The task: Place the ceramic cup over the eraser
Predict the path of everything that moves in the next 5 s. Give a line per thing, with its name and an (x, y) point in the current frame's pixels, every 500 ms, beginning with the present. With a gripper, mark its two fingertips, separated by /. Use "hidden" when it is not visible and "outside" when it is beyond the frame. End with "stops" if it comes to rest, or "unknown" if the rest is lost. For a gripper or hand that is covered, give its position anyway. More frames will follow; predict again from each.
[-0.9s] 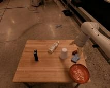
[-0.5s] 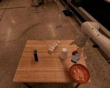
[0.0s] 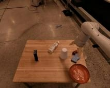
white ceramic cup: (64, 54) (64, 54) (64, 54) (64, 54) (64, 54) (64, 54) (64, 54) (63, 54) (63, 54) (61, 52) (55, 49)
robot's right gripper: (76, 55)/(68, 45) (76, 55)/(68, 45) (75, 54)/(67, 44) (72, 53)/(64, 44) (69, 54)/(61, 45) (67, 54)/(59, 47) (67, 55)/(59, 48) (65, 54)/(59, 49) (63, 52)/(61, 51) (59, 49)/(59, 49) (54, 46)/(53, 46)

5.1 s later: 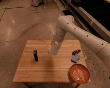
white ceramic cup: (54, 49) (53, 49) (51, 47) (42, 44) (36, 47) (32, 49) (34, 49) (34, 50) (34, 52) (34, 54) (32, 56)
robot's right gripper: (53, 46)/(53, 46) (53, 46)/(53, 46) (49, 44)/(48, 43) (41, 42)/(40, 42) (34, 45)/(34, 45) (31, 47)/(30, 47) (32, 48)/(31, 47) (33, 48)/(32, 48) (32, 50)/(31, 50) (35, 52)/(27, 53) (36, 53)/(23, 55)

